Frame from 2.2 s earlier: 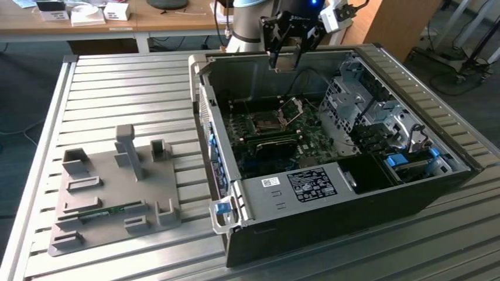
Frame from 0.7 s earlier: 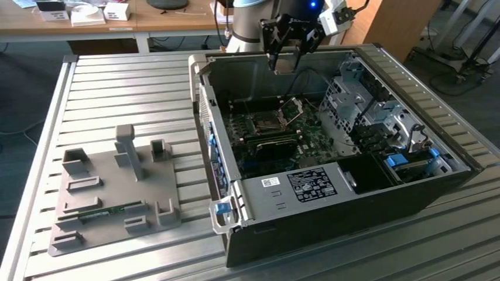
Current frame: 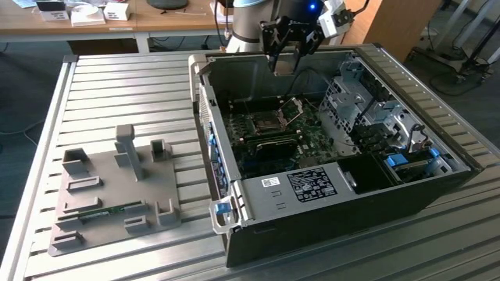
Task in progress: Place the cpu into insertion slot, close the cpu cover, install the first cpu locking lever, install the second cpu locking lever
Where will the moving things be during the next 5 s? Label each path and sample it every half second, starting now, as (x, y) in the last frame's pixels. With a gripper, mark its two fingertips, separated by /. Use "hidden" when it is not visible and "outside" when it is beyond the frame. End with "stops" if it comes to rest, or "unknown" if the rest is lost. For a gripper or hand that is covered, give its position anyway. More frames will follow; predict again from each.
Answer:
silver square CPU: (284, 68) (284, 68) (284, 69) (283, 70) (283, 71) (283, 72) (283, 73) (282, 74) stops
gripper: (291, 70)/(273, 71) (291, 70)/(273, 71) (291, 71)/(273, 72) (291, 71)/(273, 72) (291, 71)/(273, 73) (291, 73)/(272, 74) (290, 75)/(272, 76) (290, 76)/(272, 78) stops

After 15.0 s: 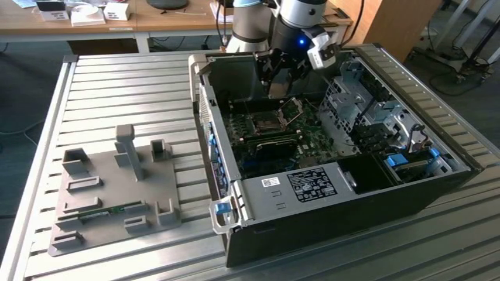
silver square CPU: (277, 91) (277, 93) (277, 95) (276, 96) (276, 98) (276, 99) (275, 100) stops
gripper: (285, 91)/(268, 92) (285, 93)/(268, 94) (284, 95)/(267, 97) (284, 97)/(267, 98) (283, 97)/(267, 99) (283, 98)/(267, 100) (283, 99)/(266, 101) (283, 100)/(266, 102) stops

